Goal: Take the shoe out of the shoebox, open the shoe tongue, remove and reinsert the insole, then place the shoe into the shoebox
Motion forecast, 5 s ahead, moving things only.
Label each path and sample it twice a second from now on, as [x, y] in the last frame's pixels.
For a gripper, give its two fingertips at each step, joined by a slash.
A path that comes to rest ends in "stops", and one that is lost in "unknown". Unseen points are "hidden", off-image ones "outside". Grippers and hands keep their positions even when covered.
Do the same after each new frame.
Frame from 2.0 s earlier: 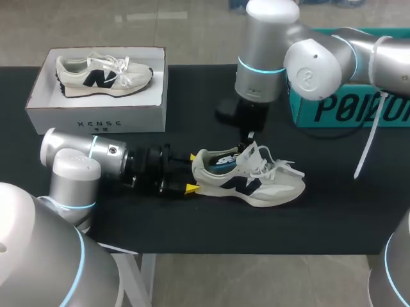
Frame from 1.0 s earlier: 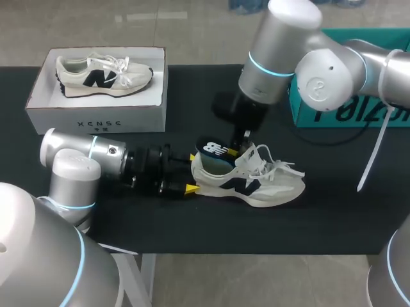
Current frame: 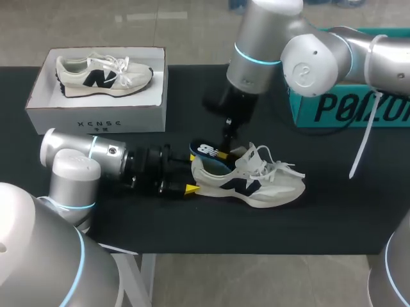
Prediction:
robot's right gripper: [221, 158]/[227, 141] [224, 157]/[231, 137] [223, 156]/[230, 136] [228, 144]/[233, 128] [228, 136]/[232, 124] [232, 140]/[233, 131] [228, 150]/[228, 141] [225, 155]/[225, 148] [224, 154]/[224, 150] [222, 149]/[222, 149] [225, 150]/[224, 147]

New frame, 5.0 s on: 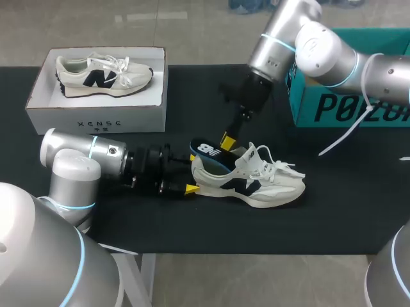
black insole: [235, 168] [235, 168] [235, 168] [235, 168] [231, 163] [225, 163] [213, 157] [199, 145] [180, 106] [179, 93] [178, 94]
robot's right gripper: [225, 150]/[224, 147] [223, 153]/[222, 147] [222, 153]/[221, 151] [222, 151]/[222, 151] [220, 145]/[220, 145] [213, 148]/[213, 148] [200, 142]/[200, 142] [185, 127]/[185, 126] [172, 88]/[172, 87] [172, 72]/[172, 72] [172, 73]/[172, 73]

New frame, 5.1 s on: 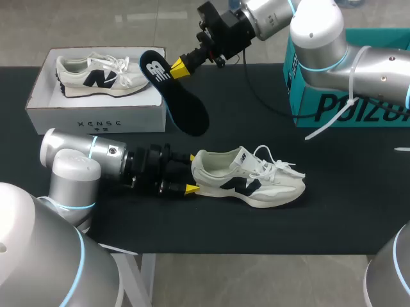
black insole: [177, 95] [186, 86] [193, 70] [193, 70] [209, 75] [219, 78] [209, 72] [207, 70] stops
robot's left gripper: [201, 168]/[199, 188] [201, 168]/[199, 188] [201, 168]/[199, 188] [201, 168]/[199, 188] [201, 168]/[199, 188] [201, 168]/[199, 188] [201, 168]/[199, 188] [201, 168]/[199, 188] [201, 167]/[198, 190] [197, 166]/[190, 194] [184, 158]/[174, 184]
robot's right gripper: [171, 75]/[171, 75] [184, 62]/[184, 62] [187, 43]/[187, 42] [188, 42]/[188, 42] [195, 44]/[195, 44] [217, 47]/[217, 47] [207, 43]/[207, 43] stops

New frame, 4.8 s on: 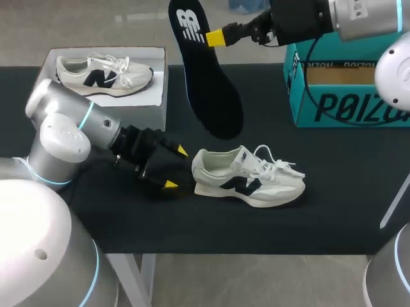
black insole: [207, 70] [207, 70] [207, 70] [207, 70] [214, 63] [224, 55] [240, 56] [244, 57] stops
robot's left gripper: [186, 160]/[177, 186] [187, 146]/[173, 171] [189, 147]/[174, 171] [200, 145]/[187, 167] [196, 145]/[184, 168] [197, 144]/[186, 167] [197, 144]/[185, 167] [204, 137]/[192, 160] [223, 135]/[213, 157] [232, 146]/[224, 165] [229, 158]/[227, 162]
robot's right gripper: [207, 40]/[207, 40] [207, 40]/[207, 40] [207, 40]/[207, 40] [207, 40]/[207, 40] [207, 40]/[207, 40] [219, 26]/[219, 26] [242, 22]/[243, 22] stops

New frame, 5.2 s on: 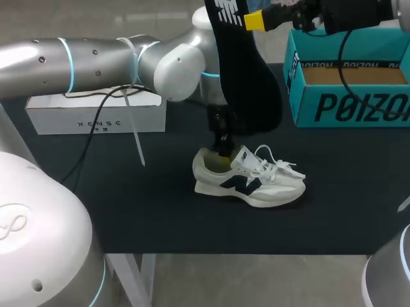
white sneaker: [248, 177] [244, 179] [238, 172] [237, 176] [236, 180] [237, 179] stops
robot's left gripper: [228, 161]/[228, 162] [229, 158]/[228, 159] [235, 146]/[233, 147] [243, 141]/[241, 141] [246, 154]/[245, 154] [252, 157]/[250, 157] [267, 153]/[245, 153] [259, 122]/[228, 133] [242, 121]/[212, 136] [241, 121]/[212, 137] [231, 120]/[204, 138]

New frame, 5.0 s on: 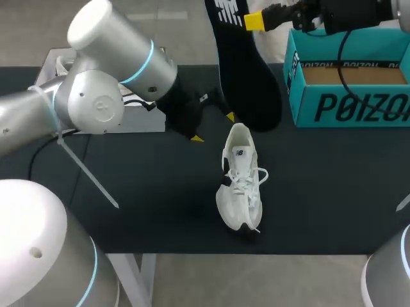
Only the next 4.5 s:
black insole: [244, 58] [244, 58] [244, 58] [244, 58] [259, 64] [296, 81] [302, 111] [287, 125] [270, 123] [257, 121]
robot's left gripper: [231, 120]/[204, 138] [213, 124]/[195, 143] [219, 111]/[216, 132] [232, 103]/[229, 125] [235, 103]/[232, 125] stops
robot's right gripper: [245, 23]/[245, 23] [245, 23]/[245, 23] [245, 23]/[245, 23] [245, 23]/[245, 23] [245, 24]/[245, 24] [296, 37]/[296, 37] [312, 87]/[312, 87] [288, 94]/[289, 94] [259, 91]/[259, 91] [256, 90]/[257, 90]

